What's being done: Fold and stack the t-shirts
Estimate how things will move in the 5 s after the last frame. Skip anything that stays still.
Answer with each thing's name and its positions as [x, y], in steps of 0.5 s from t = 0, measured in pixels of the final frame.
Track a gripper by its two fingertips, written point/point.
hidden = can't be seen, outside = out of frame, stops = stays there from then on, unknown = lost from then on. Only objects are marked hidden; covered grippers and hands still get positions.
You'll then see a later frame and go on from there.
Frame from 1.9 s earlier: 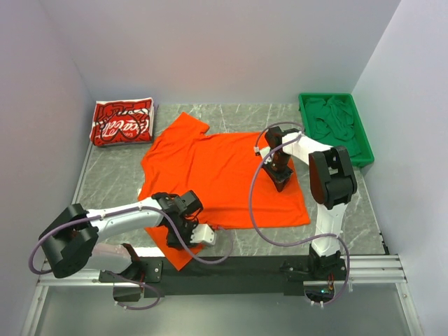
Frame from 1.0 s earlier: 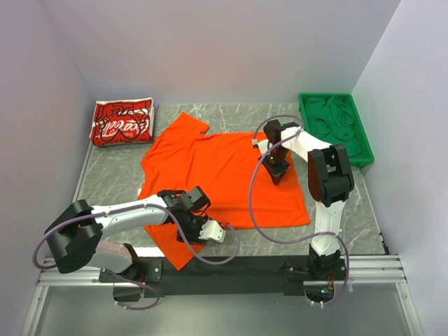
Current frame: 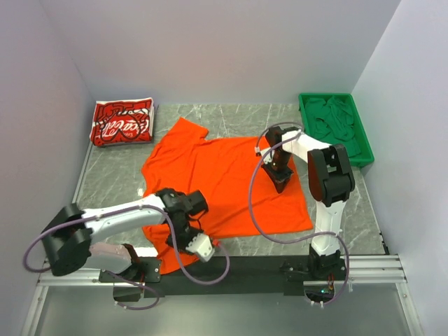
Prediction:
robot's left gripper: [187, 248]/[183, 253] [179, 160]/[182, 168] [176, 121]/[185, 126] [179, 117]/[191, 121] [188, 117]/[200, 122] [196, 122]/[196, 122] [192, 121]/[192, 121] [191, 121]/[191, 121] [188, 120]/[188, 120] [179, 105]/[179, 105] [176, 107]/[176, 107]
robot's right gripper: [278, 193]/[280, 192] [284, 197]/[286, 195] [295, 143]/[302, 139] [297, 150]/[303, 146] [298, 156]/[302, 153] [299, 156]/[299, 156] [293, 150]/[301, 146] [295, 151]/[299, 148] [295, 153]/[295, 153] [291, 136]/[291, 136] [294, 140]/[294, 140]

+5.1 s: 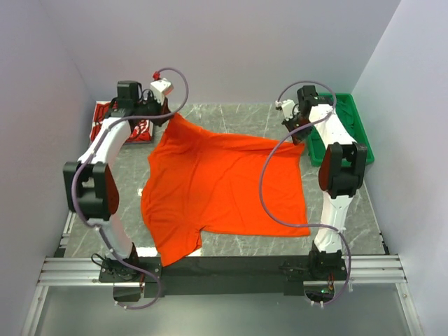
orange t-shirt: [217, 188] [218, 193] [218, 197] [218, 199] [218, 199] [218, 199] [218, 199] [218, 199] [218, 199] [217, 198] [214, 196]
robot's left gripper: [174, 116]/[174, 116] [170, 178]/[170, 178] [163, 183]/[165, 189] [184, 167]/[190, 172] [194, 172]/[198, 175] [196, 182]/[198, 186] [155, 146]/[162, 147] [155, 148]/[161, 147] [161, 156]/[161, 156] [158, 163]/[158, 163] [155, 153]/[155, 153]
robot's right gripper: [295, 143]/[295, 143] [294, 171]/[294, 171] [290, 170]/[292, 167] [287, 160]/[288, 159] [289, 160]/[290, 159] [290, 156]/[291, 155] [290, 149]/[291, 149] [288, 151]/[289, 150] [289, 152]/[289, 152] [290, 159]/[291, 158] [289, 155]/[291, 154]

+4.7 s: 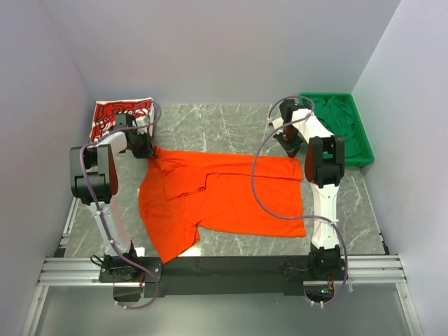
orange t-shirt: [215, 197] [213, 195] [211, 194] [212, 192] [214, 180] [214, 180] [214, 180] [214, 180] [214, 179] [216, 179] [218, 179]
robot's left gripper: [156, 157]/[156, 157] [154, 153]/[155, 153] [154, 153]/[155, 153] [154, 153]/[154, 153] [154, 143]/[157, 143] [147, 143]/[154, 143] [151, 186]/[155, 191] [159, 211]/[161, 222] [168, 224]/[167, 238] [168, 227]/[168, 227] [166, 216]/[166, 216]
robot's right gripper: [291, 159]/[291, 158] [288, 153]/[291, 151] [284, 158]/[289, 155] [294, 157]/[294, 157] [291, 139]/[292, 138] [284, 152]/[287, 149] [290, 186]/[293, 183] [290, 215]/[292, 210] [291, 214]/[294, 208] [294, 210]/[294, 210] [299, 211]/[299, 211]

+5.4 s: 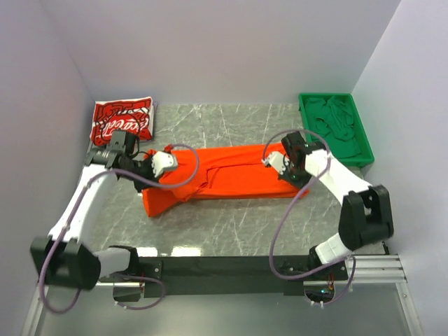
orange t-shirt: [219, 176] [219, 174] [219, 172] [219, 171] [219, 171] [219, 171] [219, 171] [220, 169] stops
robot's left gripper: [159, 186]/[159, 186] [164, 162]/[164, 162] [167, 157]/[167, 157] [158, 141]/[162, 145] [177, 163]/[179, 164] [188, 144]/[192, 147] [172, 154]/[176, 156] [167, 177]/[172, 179] [160, 172]/[165, 174] [160, 167]/[164, 169] [158, 161]/[163, 162]
robot's right gripper: [300, 188]/[300, 188] [292, 163]/[292, 163] [289, 161]/[289, 161] [289, 155]/[292, 150] [287, 162]/[288, 161] [288, 170]/[289, 169] [287, 168]/[287, 167] [294, 181]/[295, 180] [302, 179]/[305, 176] [296, 174]/[301, 171] [291, 186]/[292, 184]

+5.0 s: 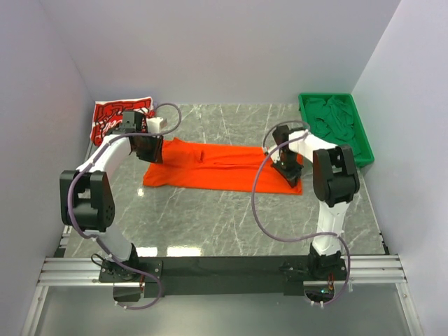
orange t-shirt: [222, 167] [231, 175] [236, 165] [227, 170] [224, 172] [223, 167] [219, 163] stops
robot's left gripper: [158, 161]/[163, 162] [171, 170]/[174, 170] [183, 126]/[190, 129] [169, 125]/[176, 127] [198, 144]/[204, 145] [202, 130]/[209, 133] [180, 128]/[190, 134] [185, 198]/[189, 214] [202, 218]/[200, 232] [203, 220]/[203, 220] [198, 215]/[198, 215]
robot's right gripper: [292, 188]/[293, 186] [281, 206]/[282, 204] [284, 187]/[285, 186] [262, 216]/[262, 215] [251, 207]/[252, 206] [260, 194]/[261, 193] [253, 210]/[255, 205] [256, 227]/[254, 216] [249, 220]/[246, 212] [247, 218]/[247, 218] [246, 217]/[246, 217]

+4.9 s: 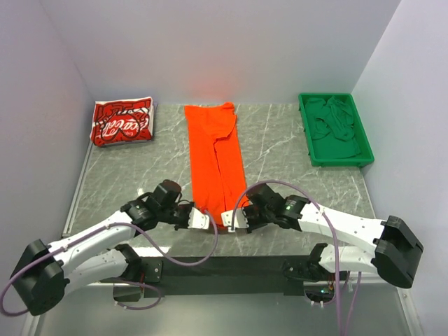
orange t-shirt: [216, 165] [215, 156] [215, 149] [214, 145] [214, 144] [214, 144] [214, 144] [214, 144] [211, 146] [209, 164] [210, 181]
robot's left gripper: [202, 221]/[202, 221] [196, 186]/[196, 186] [195, 161]/[195, 161] [195, 146]/[195, 146] [190, 138]/[193, 147] [189, 146]/[192, 154] [192, 176]/[194, 186] [193, 176]/[194, 184] [193, 182]/[193, 182] [186, 199]/[186, 199] [180, 216]/[180, 216]
robot's right gripper: [245, 218]/[245, 218] [243, 188]/[243, 188] [238, 158]/[238, 158] [235, 145]/[235, 145] [233, 140]/[233, 133] [240, 147]/[240, 141] [242, 185]/[241, 177] [241, 182]/[240, 175] [241, 177]/[241, 177] [242, 192]/[242, 192] [242, 210]/[242, 210]

